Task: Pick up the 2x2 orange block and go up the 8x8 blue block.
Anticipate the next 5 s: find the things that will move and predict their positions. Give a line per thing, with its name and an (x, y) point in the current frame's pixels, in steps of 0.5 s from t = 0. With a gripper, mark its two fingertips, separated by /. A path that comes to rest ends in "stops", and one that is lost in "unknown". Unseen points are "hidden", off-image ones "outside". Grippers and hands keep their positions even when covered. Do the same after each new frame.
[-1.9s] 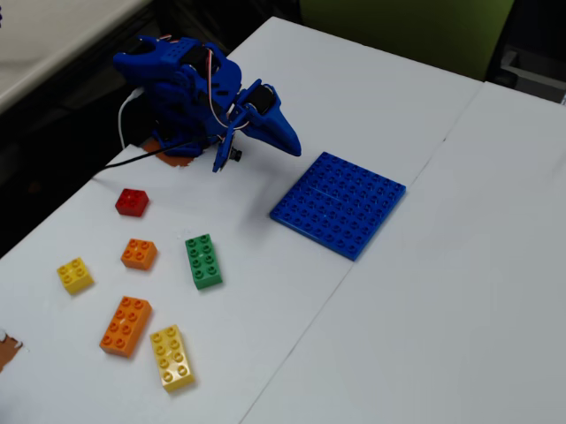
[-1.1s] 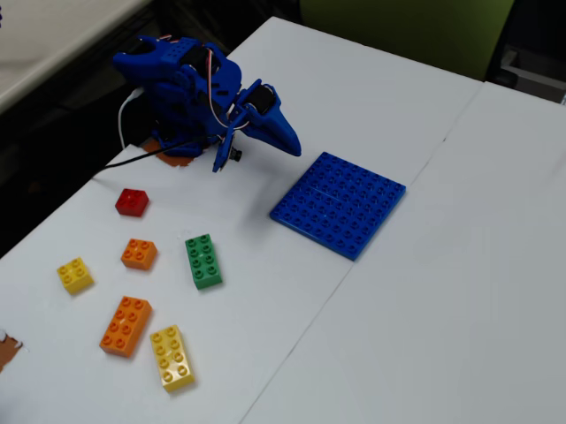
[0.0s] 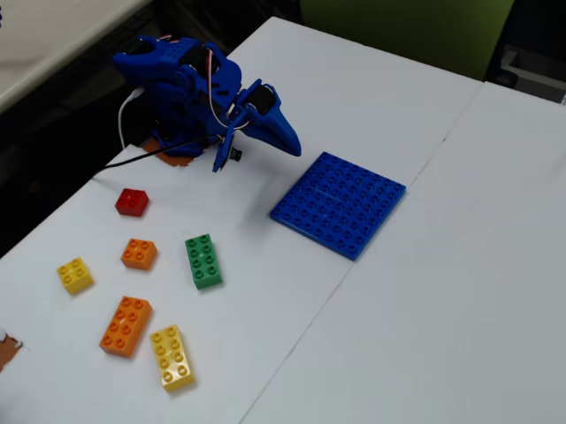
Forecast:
orange 2x2 block: (139, 254) (139, 254) (139, 254) (139, 254) (139, 254) (139, 254) (139, 254) (139, 254) (141, 254) (144, 225) (158, 189)
blue robot gripper: (298, 156)/(301, 153) (295, 161)/(298, 157) (272, 142)/(276, 138) (224, 173)/(233, 162) (177, 203)/(190, 186) (130, 233)/(148, 210) (120, 258)/(144, 224) (129, 272)/(148, 241) (133, 269)/(149, 243) (135, 241)/(152, 215) (149, 204)/(169, 180)

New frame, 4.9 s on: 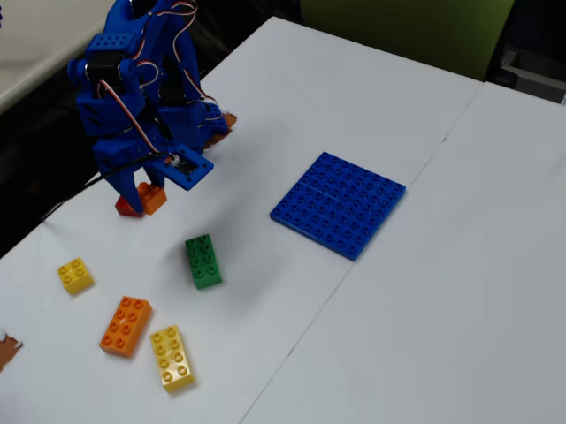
orange 2x2 block: (149, 197) (194, 159) (234, 148) (282, 148) (319, 154) (336, 158) (338, 157) (338, 156) (341, 163) (334, 162) (333, 155)
blue robot gripper: (141, 212)/(160, 187) (182, 174)/(204, 150) (224, 164)/(246, 140) (272, 164)/(293, 139) (310, 169)/(329, 145) (327, 173)/(343, 148) (329, 173)/(345, 148) (330, 172)/(345, 148) (333, 178)/(348, 153) (326, 177)/(342, 152) (325, 170)/(341, 146)

